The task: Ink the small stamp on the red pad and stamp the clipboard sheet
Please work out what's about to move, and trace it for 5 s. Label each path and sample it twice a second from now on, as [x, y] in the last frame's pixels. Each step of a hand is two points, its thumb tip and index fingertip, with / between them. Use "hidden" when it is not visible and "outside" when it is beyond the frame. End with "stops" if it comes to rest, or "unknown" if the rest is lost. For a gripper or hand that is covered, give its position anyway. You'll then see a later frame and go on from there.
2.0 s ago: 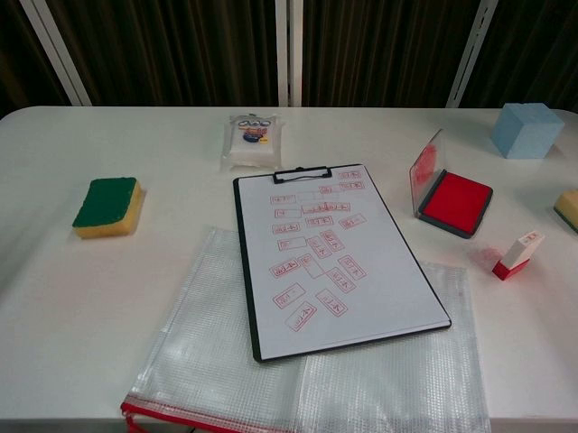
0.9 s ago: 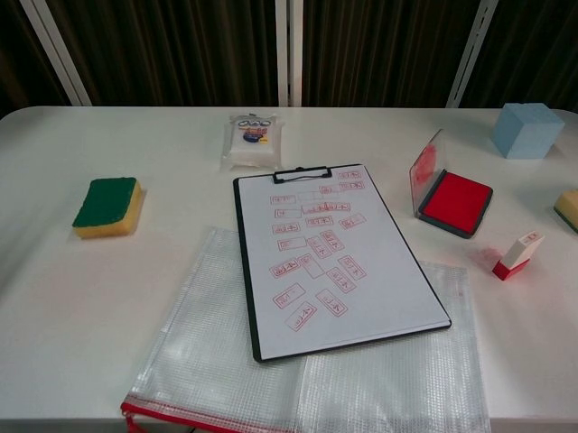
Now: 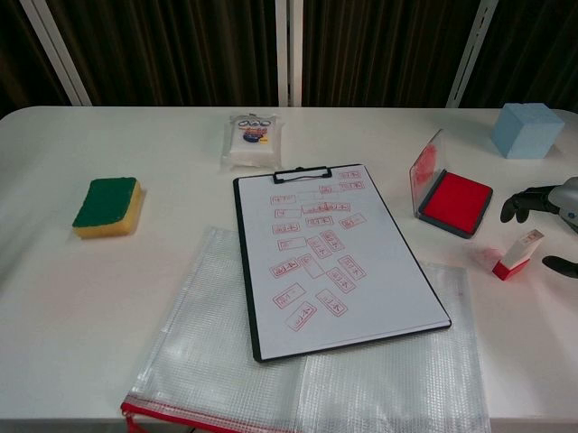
small white and red stamp: [517, 255] [517, 255] [517, 255] [516, 255] [517, 248] [510, 200] [479, 171] [471, 182] [467, 184] [462, 171] [444, 159]
right robot hand: [545, 261]/[504, 219] [531, 264]/[502, 235] [526, 263]/[504, 239] [522, 260]/[508, 242] [521, 253]/[511, 237] [513, 205]/[505, 189] [481, 173]/[473, 161] [474, 185]/[465, 172] [467, 189]/[457, 176] [463, 177]/[453, 163] [447, 163]/[438, 149]

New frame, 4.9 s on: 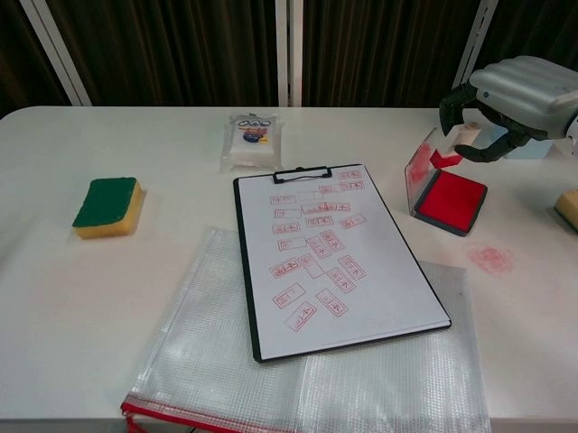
small white and red stamp: [454, 145] [405, 216] [386, 268] [377, 285] [374, 288] [374, 290] [376, 292] [382, 236] [474, 220] [525, 233] [508, 243]
right robot hand: [457, 149]/[448, 134] [410, 221]/[397, 207] [391, 274]/[376, 261] [382, 291]/[367, 278] [379, 296]/[364, 283] [378, 299]/[363, 286] [380, 302]/[364, 289] [387, 246]/[373, 231] [477, 229]/[464, 215] [527, 242]/[516, 227] [511, 250]/[499, 236]

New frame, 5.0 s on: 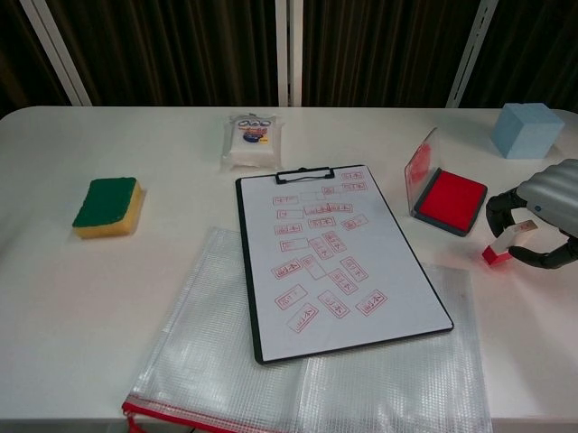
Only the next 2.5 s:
right robot hand: [511, 250]/[499, 236] [510, 256]/[498, 243] [510, 258]/[498, 244] [511, 260]/[499, 246] [513, 259]/[484, 237] [526, 253]/[465, 179]

